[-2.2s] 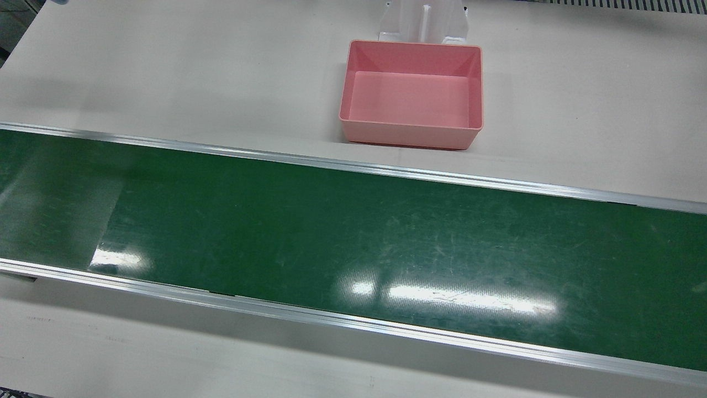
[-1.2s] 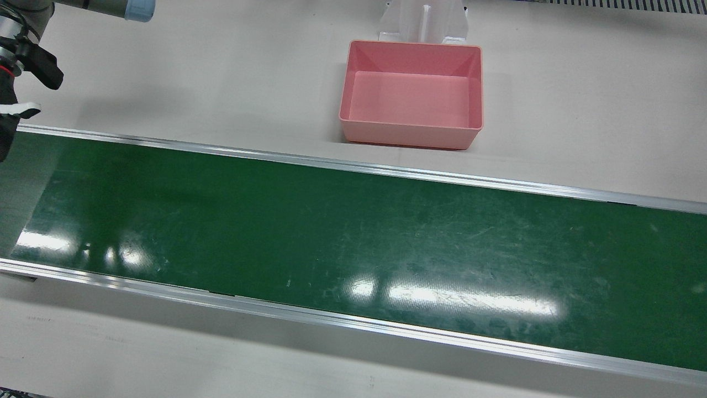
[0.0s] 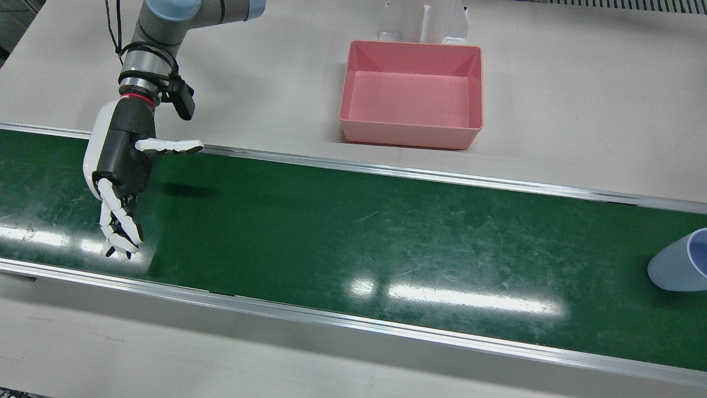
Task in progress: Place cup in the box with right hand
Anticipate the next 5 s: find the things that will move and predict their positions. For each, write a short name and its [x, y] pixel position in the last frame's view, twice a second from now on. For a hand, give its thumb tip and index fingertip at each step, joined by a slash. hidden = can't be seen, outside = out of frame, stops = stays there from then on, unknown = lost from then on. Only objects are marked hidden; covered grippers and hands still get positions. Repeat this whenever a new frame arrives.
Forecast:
light blue plastic cup: [689, 261] [640, 253] [590, 246] [536, 238] [483, 230] [431, 223] [380, 216] [331, 210] [281, 204] [232, 198] [209, 188]
five-fingered robot hand: [202, 146]/[140, 242] [205, 148]/[142, 248] [209, 151]/[144, 253] [216, 156]/[152, 252] [224, 160]/[160, 251] [232, 157]/[171, 249] [236, 158]/[176, 249] [239, 159]/[179, 250] [243, 159]/[186, 249] [247, 158]/[192, 249] [233, 159]/[191, 234]

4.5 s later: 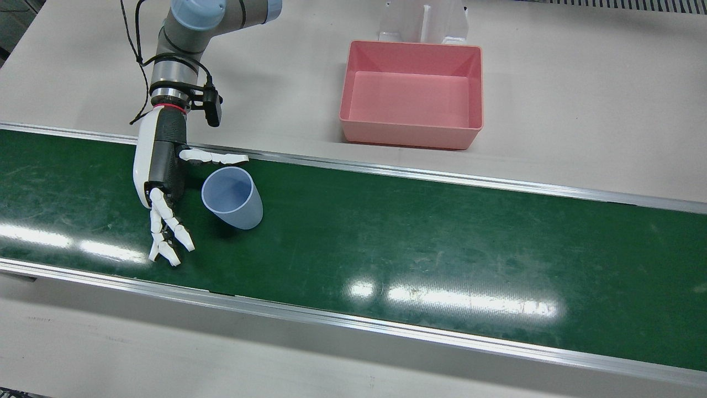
light blue plastic cup: [232, 198] [209, 188] [185, 178] [220, 139] [312, 72] [362, 44] [399, 28] [402, 58] [393, 103] [409, 99] [425, 96]
five-fingered robot hand: [247, 158]/[192, 249] [233, 159]/[191, 234] [219, 159]/[190, 219] [256, 124]/[239, 175] [343, 55]/[340, 104] [385, 24]/[392, 77] [412, 6]/[428, 64] [405, 1]/[413, 70] [387, 0]/[381, 82] outside outside

